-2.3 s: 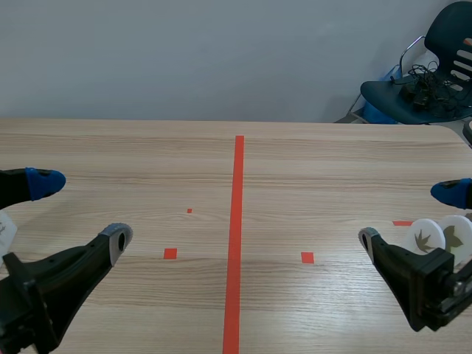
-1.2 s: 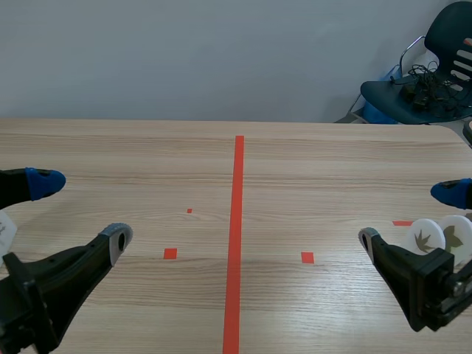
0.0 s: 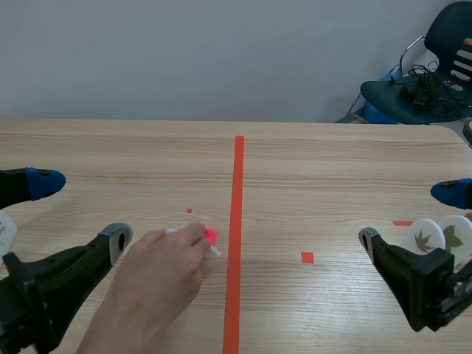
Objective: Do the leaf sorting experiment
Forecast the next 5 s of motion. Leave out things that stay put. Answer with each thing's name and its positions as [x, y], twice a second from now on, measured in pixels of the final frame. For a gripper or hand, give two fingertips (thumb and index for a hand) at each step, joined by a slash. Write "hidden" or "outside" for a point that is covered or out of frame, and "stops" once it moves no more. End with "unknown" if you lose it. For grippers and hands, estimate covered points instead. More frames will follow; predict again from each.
white card with oak leaf: [194, 244] [201, 237] [204, 235] [204, 235] [206, 235] [210, 236] [181, 239] [31, 251] [32, 245] stops
human hand: [167, 235]/[201, 226] outside outside outside outside outside outside outside outside outside [164, 285]/[223, 282]
robot's left gripper: [64, 183]/[122, 224] [65, 186]/[123, 227] [84, 227]/[134, 270] [189, 223]/[229, 258] [194, 229]/[219, 251] [201, 230]/[211, 239] [194, 210]/[195, 211] [11, 246]/[11, 246] outside/[32, 225] outside/[29, 179] [66, 166]/[115, 211]

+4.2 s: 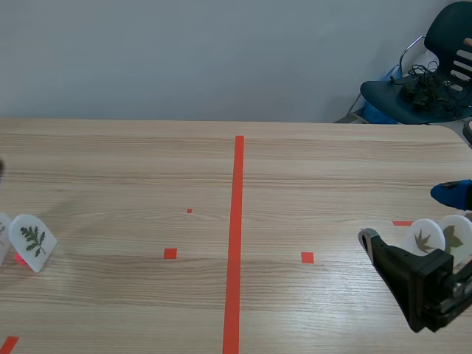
white card with dense fern leaf: hidden hidden [215, 239] [215, 239] [215, 240] [215, 236] [133, 241] [51, 248] [47, 249] [44, 250] [41, 251]
human hand: outside outside [164, 285]/[223, 282] outside outside outside outside outside outside outside [177, 336]/[232, 332]
robot's left gripper: outside [25, 174]/[73, 201] [76, 176]/[123, 223] [153, 222]/[195, 269] [211, 225]/[240, 257] [224, 239]/[224, 240] [71, 237]/[72, 237] [41, 236]/[43, 236] [25, 198]/[58, 200] [41, 129]/[96, 156] [60, 143]/[112, 174]
robot's right gripper: [360, 227]/[430, 188] [359, 225]/[429, 186] [357, 221]/[428, 182] [357, 222]/[428, 182] [357, 221]/[428, 182] [357, 222]/[428, 182] [357, 222]/[428, 182] [357, 222]/[428, 182] [357, 222]/[428, 182] [357, 222]/[428, 182] [336, 219]/[400, 176]

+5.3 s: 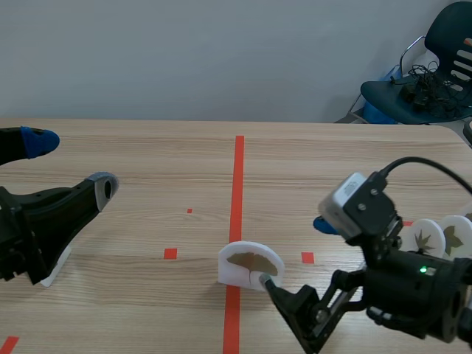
white card with ginkgo leaf: [251, 267] [257, 259] [362, 231] [433, 200] [426, 188] [412, 183] [399, 189] [393, 204] stops
white card with feathery fern leaf: hidden hidden hidden [175, 297] [188, 282] [211, 256] [225, 241] stops
white card with maple leaf: [422, 244] [422, 244] [422, 244] [419, 240] [421, 242] [426, 250] [430, 255] stops
robot's left gripper: [59, 142]/[110, 175] [59, 142]/[110, 175] [59, 139]/[110, 172] [58, 137]/[110, 169] [58, 137]/[110, 169] [58, 137]/[110, 169] [58, 137]/[110, 170] [58, 137]/[110, 170] [56, 137]/[106, 174] [166, 228]/[208, 281] [196, 232]/[234, 273]
robot's right gripper: [260, 272]/[311, 222] [234, 271]/[247, 259] [329, 199]/[334, 197] [433, 188]/[438, 188] outside [453, 114]/[458, 114] [403, 175]/[408, 175] [381, 126]/[418, 123] [321, 150]/[391, 117] [347, 159]/[425, 119] [348, 159]/[425, 119]

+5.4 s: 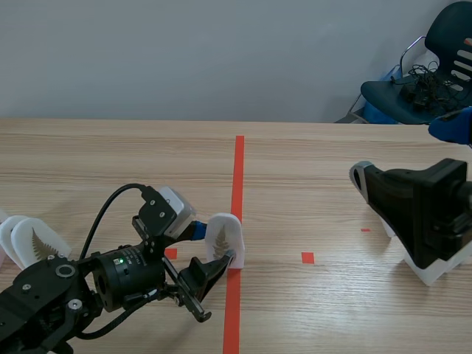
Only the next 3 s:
white card with dense fern leaf: [41, 251] [41, 251] [41, 251] [29, 251] [20, 252] [18, 253] [17, 255]
white card with feathery fern leaf: [225, 241] [229, 242] [136, 243] [60, 243] [52, 243] stops
robot's left gripper: [213, 234]/[231, 252] [224, 236]/[225, 237] [101, 218]/[103, 218] [51, 229]/[52, 229] [35, 235]/[39, 235] outside/[16, 163] [5, 139]/[63, 175]
robot's right gripper: [348, 163]/[425, 123] [348, 163]/[425, 123] [348, 163]/[425, 123] [348, 163]/[425, 123] [348, 163]/[425, 123] [348, 163]/[425, 123] [355, 148]/[437, 114]

